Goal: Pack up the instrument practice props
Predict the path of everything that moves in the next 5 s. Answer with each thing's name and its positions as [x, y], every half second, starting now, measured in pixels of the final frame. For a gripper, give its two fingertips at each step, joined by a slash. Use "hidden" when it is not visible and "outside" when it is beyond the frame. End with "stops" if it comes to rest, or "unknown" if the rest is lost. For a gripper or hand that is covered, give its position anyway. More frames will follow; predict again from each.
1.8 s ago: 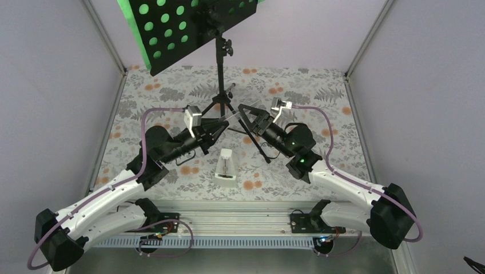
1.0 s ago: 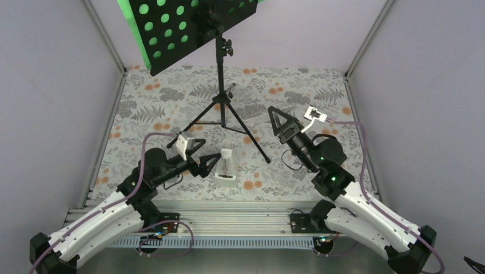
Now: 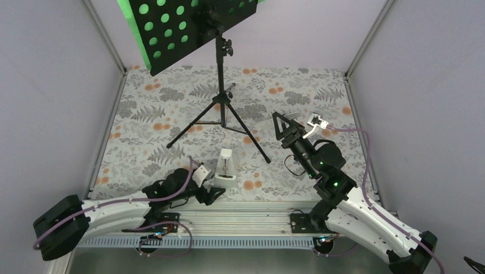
clear plastic metronome cover: [277, 119] [277, 119] [281, 120] [268, 137] [253, 156] [241, 171] [242, 169] stops
white metronome: [226, 169] [231, 168] [239, 163] stops
robot's left gripper: [213, 175]/[225, 189] [221, 176]/[230, 186] [228, 172]/[236, 179] [221, 155]/[234, 165] [214, 138]/[227, 145] [213, 157]/[224, 163] [218, 171]/[227, 175] [223, 170]/[231, 174] [218, 158]/[227, 162] [215, 157]/[224, 161] [213, 156]/[223, 160]
robot's right gripper: [275, 114]/[281, 115] [276, 113]/[282, 115] [278, 113]/[284, 115] [268, 120]/[278, 118] [248, 147]/[259, 142] [241, 171]/[253, 164] [243, 170]/[256, 164] [243, 168]/[255, 162] [236, 168]/[248, 160] stops

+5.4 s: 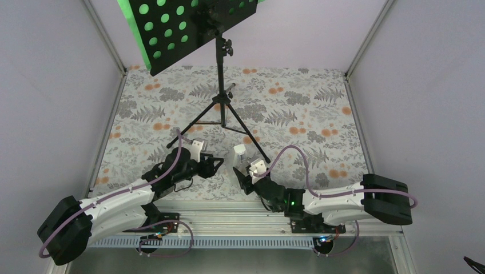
clear plastic metronome cover: [240, 165] [240, 164] [240, 164] [240, 163] [240, 163] [239, 163] [239, 163] [239, 162] [239, 162] [238, 160] [230, 151]
white metronome: [238, 163] [237, 163] [237, 163] [237, 163] [236, 163] [236, 163] [236, 163] [237, 164] [237, 164] [237, 163] [229, 156]
robot's left gripper: [213, 156]/[223, 160] [213, 156]/[223, 160] [212, 156]/[222, 159] [212, 156]/[222, 159] [211, 154]/[222, 158] [209, 154]/[221, 158] [205, 145]/[221, 155] [229, 131]/[242, 151] [236, 142]/[245, 158] [237, 144]/[242, 153] [219, 134]/[229, 140]
robot's right gripper: [235, 167]/[247, 159] [235, 166]/[247, 158] [236, 165]/[249, 158] [236, 165]/[248, 158] [234, 164]/[247, 157] [234, 167]/[255, 155] [247, 154]/[271, 144] [273, 116]/[297, 117] [270, 123]/[292, 124] stops

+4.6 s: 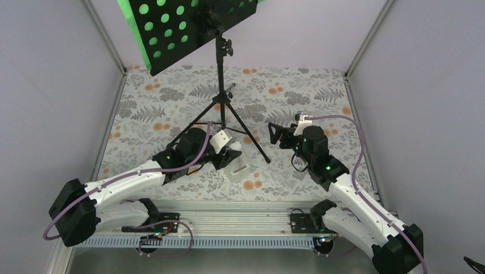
clear plastic metronome cover: [238, 160] [230, 150] [234, 148] [233, 147] stops
white metronome: [236, 163] [228, 154] [230, 151] [228, 150] [228, 149] stops
robot's left gripper: [234, 143]/[240, 152] [218, 132]/[229, 137] [220, 133]/[238, 137] [204, 126]/[228, 130] [207, 125]/[229, 134] [208, 118]/[228, 128] [202, 118]/[223, 130] [217, 115]/[234, 128] [227, 118]/[241, 128] [231, 122]/[240, 129] [232, 122]/[240, 128]
robot's right gripper: [270, 124]/[291, 125] [266, 130]/[287, 128] [246, 157]/[263, 149] [231, 171]/[247, 162] [247, 157]/[267, 154] [237, 166]/[257, 158] [243, 160]/[259, 157] [239, 163]/[260, 156] [224, 171]/[245, 164] [224, 171]/[246, 165] [224, 166]/[246, 160]

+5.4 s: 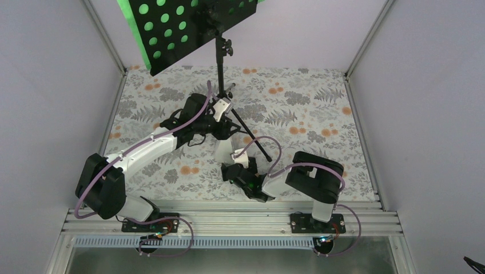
clear plastic metronome cover: [230, 145] [230, 145] [230, 145] [230, 143] [230, 143] [230, 143] [232, 147] [233, 148] [235, 153] [248, 151] [273, 144]
white metronome: [224, 147] [224, 147] [224, 148] [225, 146] [225, 146] [225, 146] [227, 150] [227, 151] [229, 156] [242, 152] [268, 145]
robot's left gripper: [232, 122]/[240, 128] [232, 120]/[239, 127] [230, 121]/[240, 129] [208, 102]/[227, 117] [194, 95]/[217, 110] stops
robot's right gripper: [224, 164]/[245, 157] [228, 163]/[240, 158] [227, 166]/[244, 159] [234, 154]/[252, 141] [220, 129]/[231, 111] [217, 140]/[224, 124] [220, 149]/[226, 134] [218, 146]/[224, 133] [223, 147]/[228, 137] [241, 140]/[249, 131] [270, 121]/[282, 117]

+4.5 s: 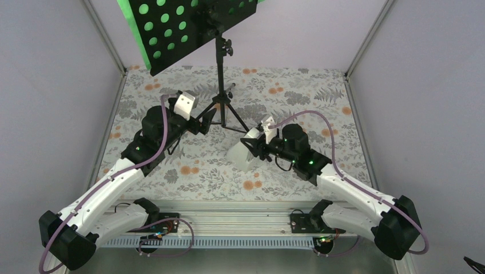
clear plastic metronome cover: [249, 151] [274, 143] [293, 135] [309, 137] stops
white metronome: [243, 151] [270, 145] [290, 138] [307, 140] [311, 141] stops
black tripod music stand: [202, 57] [207, 57] [207, 57] [207, 57] [207, 57] [207, 57] [207, 57] [207, 57] [207, 60] [191, 71] [215, 77]
green sheet music page: [155, 26] [162, 28] [162, 28] [162, 28] [162, 28] [162, 28] [162, 28] [162, 28] [162, 33] [157, 41] [212, 43]
green sheet music page: [227, 8] [230, 8] [230, 8] [230, 8] [230, 8] [230, 8] [230, 8] [229, 8] [214, 8] [167, 13] [185, 21]
robot's left gripper: [191, 95]/[215, 109] [191, 95]/[215, 109] [191, 96]/[215, 109] [191, 96]/[215, 109] [191, 96]/[215, 110] [196, 115]/[216, 125] [201, 112]/[212, 118] [214, 107]/[218, 111] [214, 112]/[215, 113] [198, 117]/[200, 118] [220, 119]/[224, 119]
robot's right gripper: [241, 139]/[251, 130] [271, 120]/[284, 117] [300, 114]/[313, 115] [314, 117]/[326, 120] [314, 116]/[332, 122] [311, 96]/[337, 101] [271, 110]/[287, 105] [264, 118]/[278, 111] [262, 119]/[276, 112] [258, 120]/[273, 113] [255, 123]/[270, 117]

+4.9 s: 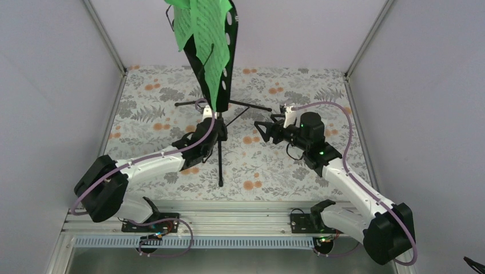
black tripod music stand: [214, 76] [219, 77] [220, 77] [220, 77] [220, 77] [233, 80] [244, 85] [247, 93] [247, 94] [246, 89] [245, 88]
green sheet music page: [211, 42] [217, 44] [218, 44] [218, 44] [218, 44] [242, 51] [261, 58] [266, 68] [266, 69] [266, 62] [267, 62]
green sheet music page: [185, 20] [187, 21] [188, 21] [188, 21] [188, 21] [197, 26] [204, 31] [205, 38] [205, 39] [203, 35] [198, 37]
robot's left gripper: [219, 119]/[222, 119] [209, 117]/[232, 116] [173, 100]/[196, 100] [151, 98]/[174, 99] [153, 104]/[175, 107] [183, 108]/[197, 115] [203, 116]/[215, 126] [220, 111]/[227, 124] [227, 117]/[229, 124] [226, 115]/[229, 121] [221, 119]/[225, 124]
robot's right gripper: [255, 123]/[270, 116] [259, 124]/[275, 118] [251, 103]/[266, 98] [218, 82]/[230, 74] [214, 74]/[216, 73] [224, 83]/[225, 80] [235, 94]/[235, 90] [236, 102]/[236, 98] [236, 101]/[235, 97] [235, 96]/[235, 93] [236, 106]/[239, 89]

